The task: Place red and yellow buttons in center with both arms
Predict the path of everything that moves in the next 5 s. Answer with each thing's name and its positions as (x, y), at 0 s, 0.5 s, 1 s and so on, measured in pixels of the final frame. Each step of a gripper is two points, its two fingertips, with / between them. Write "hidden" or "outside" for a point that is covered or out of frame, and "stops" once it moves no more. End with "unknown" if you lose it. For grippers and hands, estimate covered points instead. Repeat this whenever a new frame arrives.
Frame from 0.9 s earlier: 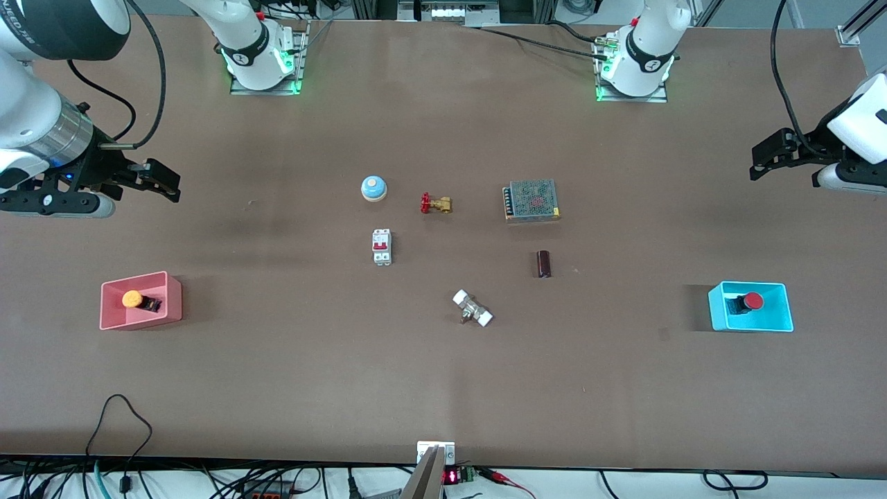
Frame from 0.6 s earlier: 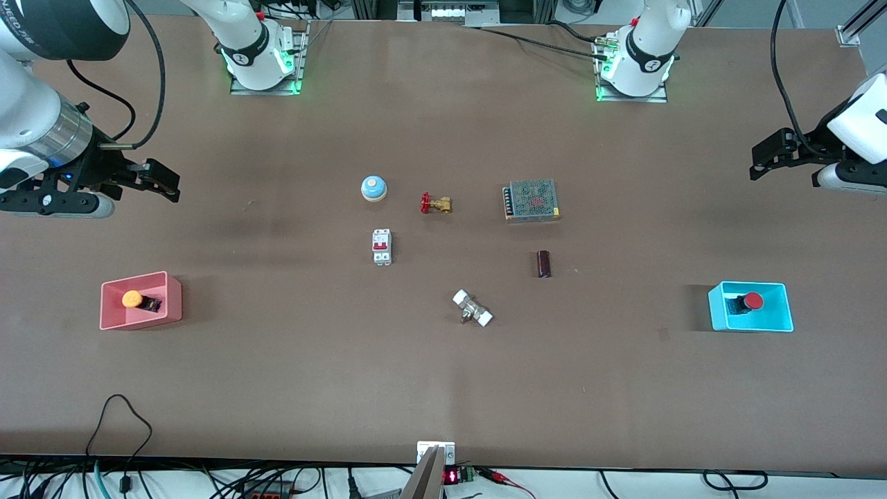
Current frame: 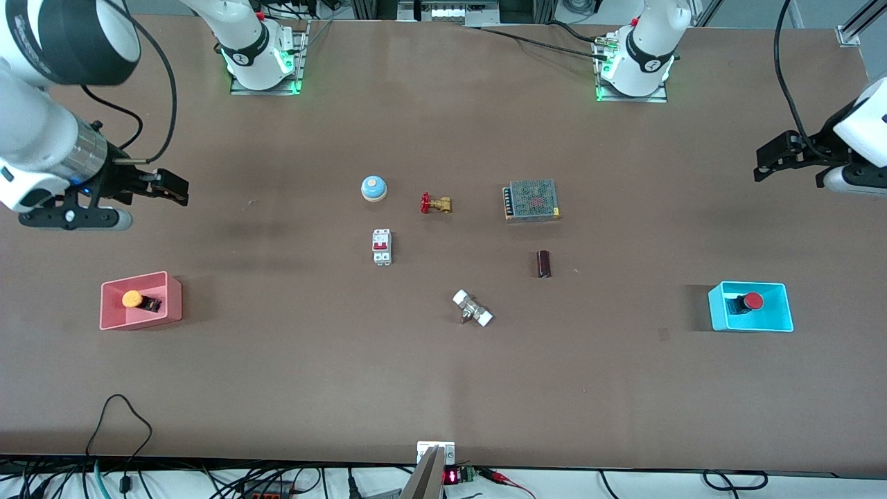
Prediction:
yellow push button: (140, 301) (140, 301) (140, 301) (140, 301) (140, 301) (140, 301) (140, 301) (140, 301) (130, 283) (215, 261) (317, 262)
robot's left gripper: (758, 177)/(814, 182) (779, 219)/(829, 218) (757, 287)/(799, 285) (741, 298)/(780, 298) (733, 304)/(772, 305) (730, 304)/(762, 305) (737, 306)/(751, 307) (762, 300)/(777, 301) (704, 283)/(719, 283) (639, 277)/(653, 276) (626, 272)/(640, 271)
robot's right gripper: (131, 200)/(183, 201) (82, 251)/(130, 244) (87, 288)/(132, 279) (99, 305)/(141, 297) (104, 309)/(145, 301) (112, 308)/(152, 300) (125, 308)/(147, 302) (128, 308)/(147, 303) (116, 286)/(136, 280) (198, 263)/(218, 259) (295, 269)/(314, 268)

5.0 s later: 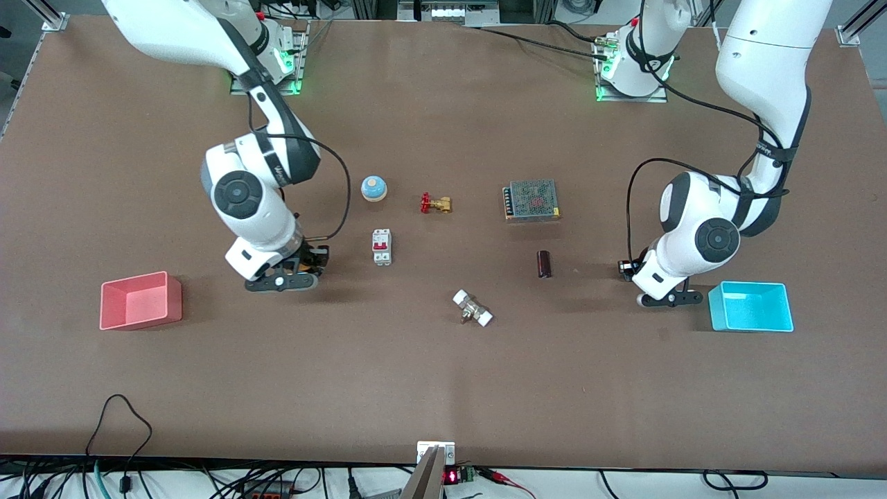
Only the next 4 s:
robot's left gripper: (626, 272)/(640, 271) (620, 272)/(648, 270) (636, 275)/(675, 271) (677, 259)/(725, 260) (730, 231)/(787, 237) (741, 221)/(797, 227) (746, 195)/(803, 200) (747, 165)/(803, 170) (751, 167)/(808, 172)
robot's right gripper: (295, 269)/(314, 268) (310, 268)/(328, 266) (303, 268)/(335, 265) (261, 274)/(303, 272) (132, 221)/(183, 217) (80, 192)/(133, 192) (80, 188)/(133, 188) (81, 183)/(135, 183) (86, 183)/(140, 182)

